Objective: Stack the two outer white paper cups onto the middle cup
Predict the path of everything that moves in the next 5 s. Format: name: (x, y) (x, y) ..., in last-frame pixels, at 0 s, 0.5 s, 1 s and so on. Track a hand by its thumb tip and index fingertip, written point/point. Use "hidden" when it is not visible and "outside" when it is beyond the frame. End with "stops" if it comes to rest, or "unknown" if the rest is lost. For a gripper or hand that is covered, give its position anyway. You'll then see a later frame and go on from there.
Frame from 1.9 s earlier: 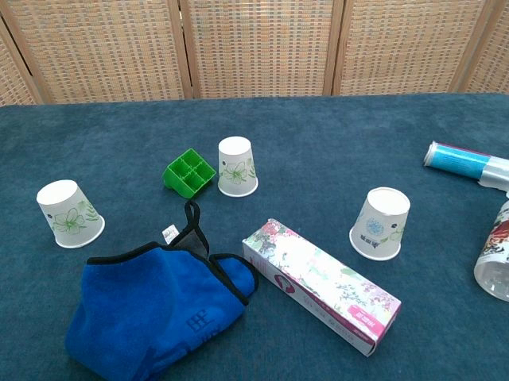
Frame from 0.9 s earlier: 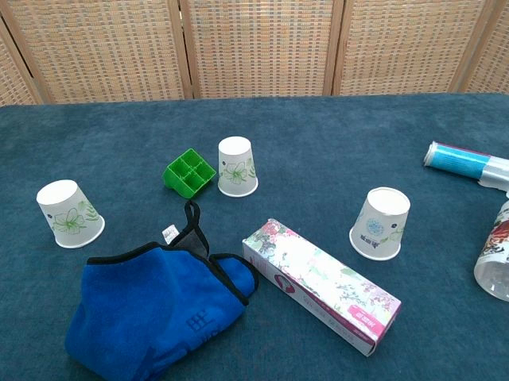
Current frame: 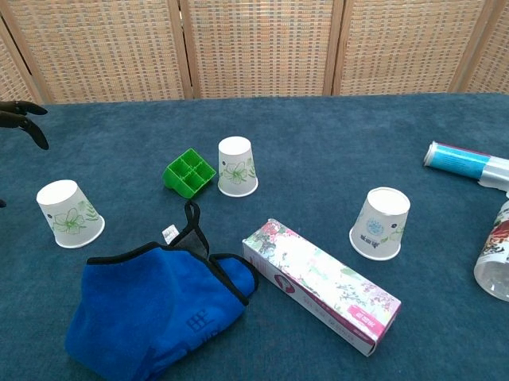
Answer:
white paper cup with green flower: (70, 214) (70, 214) (68, 212) (102, 164) (184, 119) (217, 121) (233, 122) (228, 124) (228, 123) (228, 125) (237, 162)
left robot hand: (5, 204)/(47, 148) (33, 221)/(72, 170) (50, 217)/(67, 183) (83, 169)/(95, 132) (168, 125)/(175, 87) (203, 125)/(211, 90) (220, 125)/(228, 92) (213, 127)/(220, 94) (214, 126)/(224, 92) (214, 128)/(226, 94) (212, 135)/(231, 90)

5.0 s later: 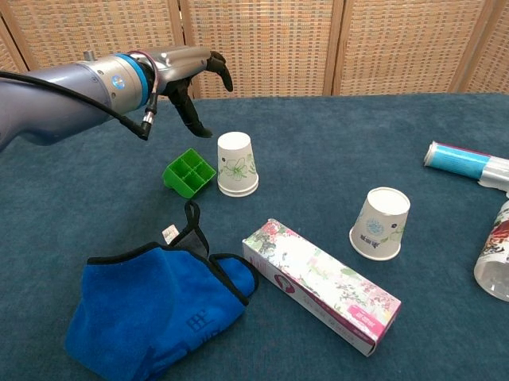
white paper cup with blue logo: (380, 224) (380, 224) (380, 224) (380, 224) (380, 224) (382, 226) (378, 221) (335, 156) (272, 128) (244, 123) (236, 128)
left robot hand: (212, 135)/(231, 90) (114, 132)/(133, 45) outside outside outside outside outside outside outside outside outside
right robot hand: outside outside outside (460, 217)/(406, 131) (406, 232)/(360, 171) (402, 237)/(374, 198) (393, 230)/(371, 195) (350, 165)/(330, 127) (284, 137)/(266, 98) (252, 130)/(237, 93) (242, 134)/(228, 100)

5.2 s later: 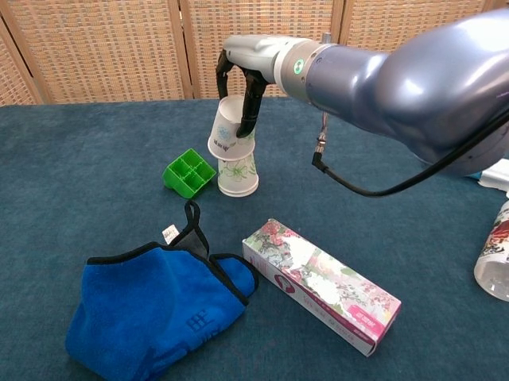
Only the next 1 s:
white paper cup with blue logo: (232, 129) (233, 148) (236, 158)
right robot hand: (238, 135)/(224, 102) (234, 135)/(215, 97) (274, 148)/(247, 98)

